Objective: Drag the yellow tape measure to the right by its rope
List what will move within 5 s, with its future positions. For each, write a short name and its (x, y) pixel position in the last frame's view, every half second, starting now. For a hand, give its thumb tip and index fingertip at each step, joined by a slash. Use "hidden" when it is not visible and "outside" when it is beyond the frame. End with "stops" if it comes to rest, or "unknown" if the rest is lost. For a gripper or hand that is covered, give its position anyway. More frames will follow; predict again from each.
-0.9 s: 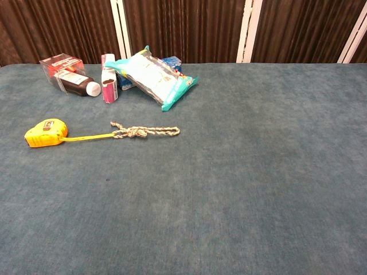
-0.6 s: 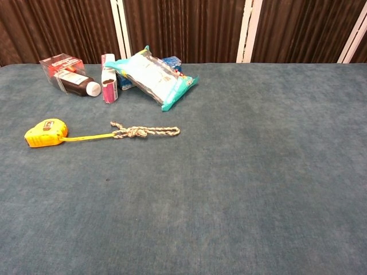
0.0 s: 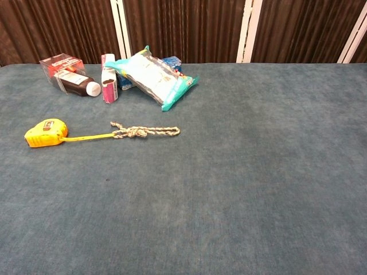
yellow tape measure: (47, 133) (47, 133) (47, 133) (47, 133) (47, 133) (47, 133) (48, 133) (62, 134) (107, 134) (169, 134) (228, 133)
knotted rope loop: (143, 131) (143, 131) (143, 131) (143, 131) (143, 131) (143, 131) (145, 128) (161, 121) (207, 111) (273, 108) (328, 101)
five-fingered robot hand: outside (177, 124)/(164, 91) (175, 129)/(167, 108) (171, 138)/(165, 122) (170, 140)/(166, 129) (169, 139)/(169, 133) (176, 132)/(176, 128) (197, 120)/(196, 115) (246, 107)/(243, 103) (315, 101)/(312, 96) outside

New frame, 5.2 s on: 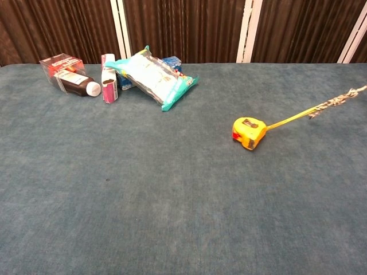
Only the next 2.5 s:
yellow tape measure: (249, 132) (273, 131) stops
knotted rope loop: (346, 97) (365, 107) (366, 133) stops
five-fingered robot hand: outside outside outside (280, 98)/(267, 33) (287, 120)/(260, 39) outside

